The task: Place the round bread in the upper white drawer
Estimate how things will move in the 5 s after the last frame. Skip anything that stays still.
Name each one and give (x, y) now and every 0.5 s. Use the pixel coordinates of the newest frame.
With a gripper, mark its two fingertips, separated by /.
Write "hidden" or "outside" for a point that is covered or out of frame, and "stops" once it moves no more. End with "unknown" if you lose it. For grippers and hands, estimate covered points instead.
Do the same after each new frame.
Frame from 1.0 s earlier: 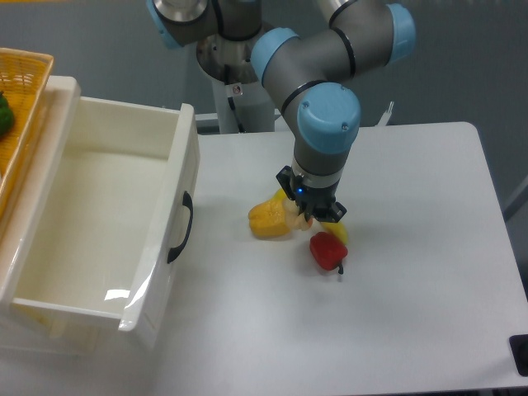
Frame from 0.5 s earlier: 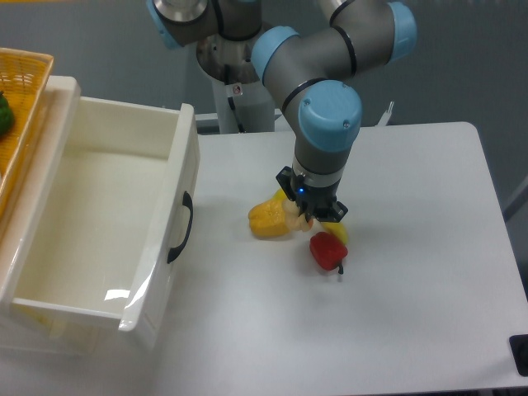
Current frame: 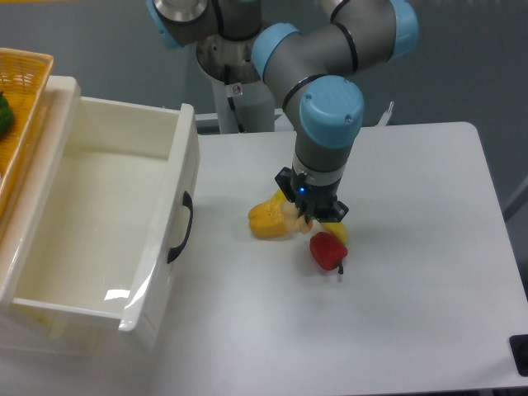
round bread: (298, 214) (291, 212) (284, 210) (276, 208) (236, 199) (195, 191) (163, 188) (136, 188) (133, 194) (128, 199) (131, 209)
gripper: (305, 215)/(305, 215) (304, 214)/(304, 214) (300, 209)/(300, 209) (288, 209)/(288, 209) (265, 197)/(265, 197) (215, 190)/(215, 190) (172, 189)/(172, 189) (149, 194)/(136, 187) (148, 204)/(100, 175) (137, 204)/(89, 173) (134, 204)/(85, 172)

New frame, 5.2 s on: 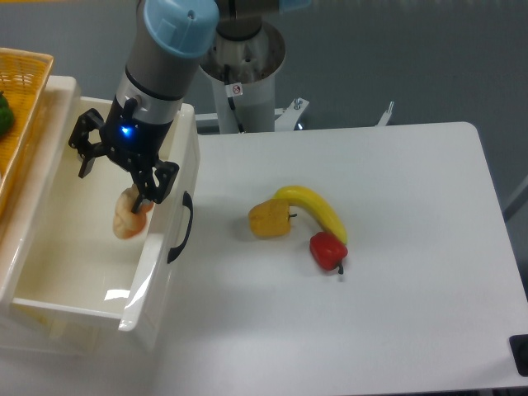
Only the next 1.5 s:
round bread: (132, 213) (122, 224) (112, 236) (105, 245)
gripper: (134, 207)/(86, 176) (130, 206)/(82, 174) (163, 204)/(111, 174) (232, 202)/(181, 181)

